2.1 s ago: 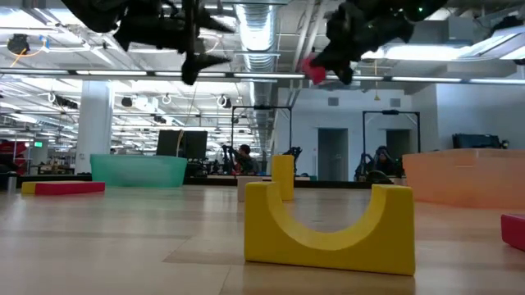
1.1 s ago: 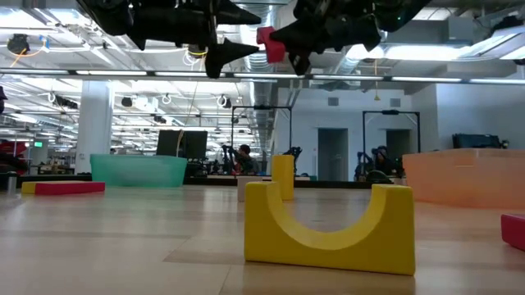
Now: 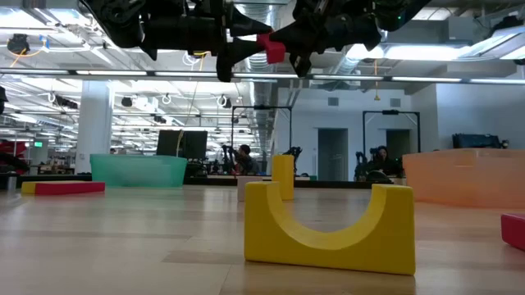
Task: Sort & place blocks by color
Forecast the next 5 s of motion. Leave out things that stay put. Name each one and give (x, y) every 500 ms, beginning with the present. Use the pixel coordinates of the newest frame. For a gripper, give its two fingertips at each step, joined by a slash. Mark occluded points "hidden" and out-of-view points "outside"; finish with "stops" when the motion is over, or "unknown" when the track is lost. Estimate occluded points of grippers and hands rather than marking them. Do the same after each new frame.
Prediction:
robot's left gripper: (271, 43)/(271, 31) (260, 43)/(261, 34) (134, 33)/(135, 17) outside outside (4, 98)/(35, 81) (105, 156)/(122, 154) (240, 131)/(238, 118) (269, 124)/(265, 110) (267, 127)/(263, 111) (264, 131)/(261, 115)
robot's right gripper: (272, 40)/(271, 42) (274, 40)/(273, 49) (284, 50)/(282, 71) (286, 50)/(282, 71) (295, 56)/(290, 81) (312, 49)/(307, 77) (311, 50)/(318, 80) (437, 76)/(449, 100) outside outside outside

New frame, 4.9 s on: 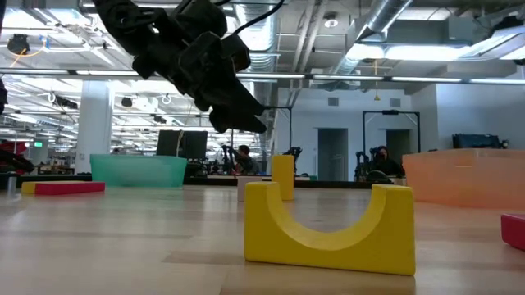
robot's left gripper: (265, 131)/(262, 115) (264, 131)/(260, 114) (269, 106)/(267, 87) (286, 8)/outside outside outside outside outside outside outside (198, 69)/(198, 68)
robot's right gripper: outside outside outside outside/(403, 8) outside outside outside outside outside outside outside/(328, 16)

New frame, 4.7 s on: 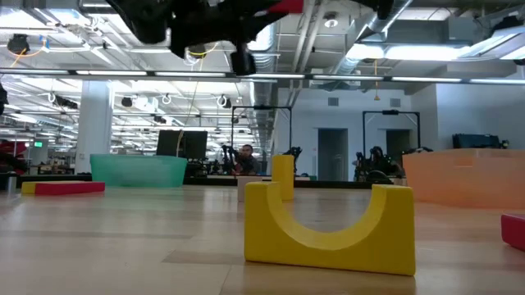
robot's left gripper: (284, 12)/(284, 11) (113, 88)/(113, 87) outside outside outside outside (141, 124)/(148, 110) (233, 125)/(231, 114) (236, 130)/(222, 125) (233, 163)/(205, 167) (259, 161)/(236, 171)
robot's right gripper: outside (310, 3)/(314, 32) (285, 2)/(289, 34) outside/(288, 33) (284, 0)/(288, 33) (284, 0)/(289, 35) outside/(293, 37) (346, 43)/(356, 86) (377, 47)/(383, 90) (382, 43)/(386, 87) (383, 41)/(388, 85)

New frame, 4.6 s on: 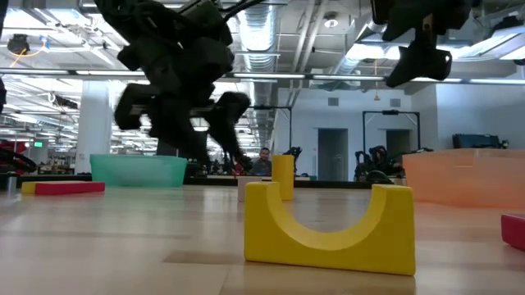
beige triangular block: (250, 189) (249, 189) (249, 189) (248, 189) (214, 190) (211, 190) (211, 190) (206, 178) (194, 147) (182, 116) hidden
robot's left gripper: (240, 158)/(213, 163) (259, 165)/(236, 175) (266, 168)/(245, 178) (261, 182)/(242, 189) (244, 195)/(226, 201) (238, 171)/(224, 171) (224, 188)/(212, 187) (223, 189)/(210, 188) (220, 189)/(215, 189) (211, 82)/(213, 83) (167, 144)/(171, 144)
robot's right gripper: (384, 44)/(389, 87) (382, 40)/(388, 85) (371, 35)/(379, 80) (366, 39)/(373, 81) (358, 31)/(366, 75) (358, 32)/(366, 76) (359, 32)/(366, 76) (359, 32)/(366, 76) (358, 32)/(366, 76) (359, 31)/(367, 76) (354, 28)/(362, 73)

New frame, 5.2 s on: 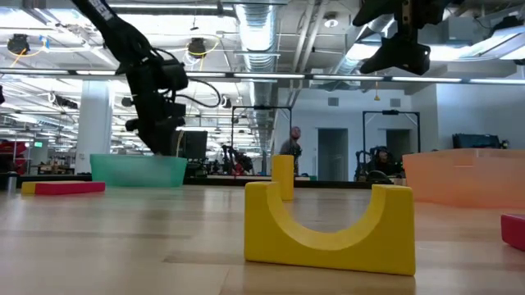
brown wooden block: hidden hidden hidden hidden hidden hidden hidden hidden hidden (342, 4) (294, 8)
robot's left gripper: (161, 158)/(166, 159) (155, 157)/(160, 159) (157, 137)/(166, 140) (236, 117)/(239, 104) (230, 114)/(225, 105) (247, 104)/(243, 97) (232, 69)/(233, 58) (226, 68)/(228, 56) (244, 36)/(244, 18) (282, 21)/outside (287, 21)/outside
robot's right gripper: (356, 27)/(363, 72) (357, 27)/(363, 72) (357, 28)/(362, 72) (365, 34)/(373, 79) outside outside outside outside (456, 20)/(457, 42) outside/(338, 13) outside/(290, 12)

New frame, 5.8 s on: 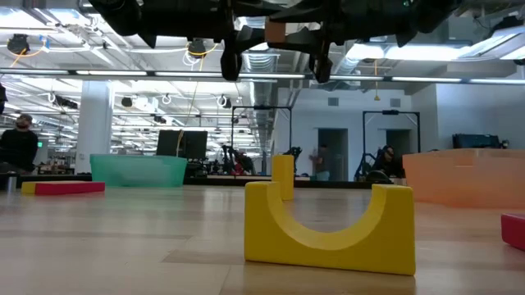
brown wooden block: (275, 29) (224, 74) (198, 110) (180, 144) (162, 178) stops
long flat red block: (70, 188) (70, 188) (70, 188) (70, 188) (70, 188) (70, 188) (70, 188) (70, 188) (69, 188) (66, 188) (57, 188)
flat yellow block: (49, 188) (49, 188) (49, 188) (49, 188) (49, 188) (49, 188) (49, 188) (49, 188) (48, 188) (44, 188) (39, 188)
robot's left gripper: (284, 34)/(285, 21) (242, 71)/(245, 64) (149, 132)/(156, 130) (144, 152)/(157, 149) (179, 116)/(195, 106) (208, 95)/(209, 81) (166, 123)/(165, 117) (105, 158)/(125, 158) (84, 181)/(105, 181) (82, 191)/(101, 192) (87, 190)/(94, 191)
robot's right gripper: (273, 17)/(273, 33) (282, 24)/(286, 74) (284, 42)/(291, 85) (286, 37)/(292, 83) (286, 44)/(293, 88) (293, 67)/(305, 105) (298, 76)/(306, 110) (290, 64)/(297, 99) stops

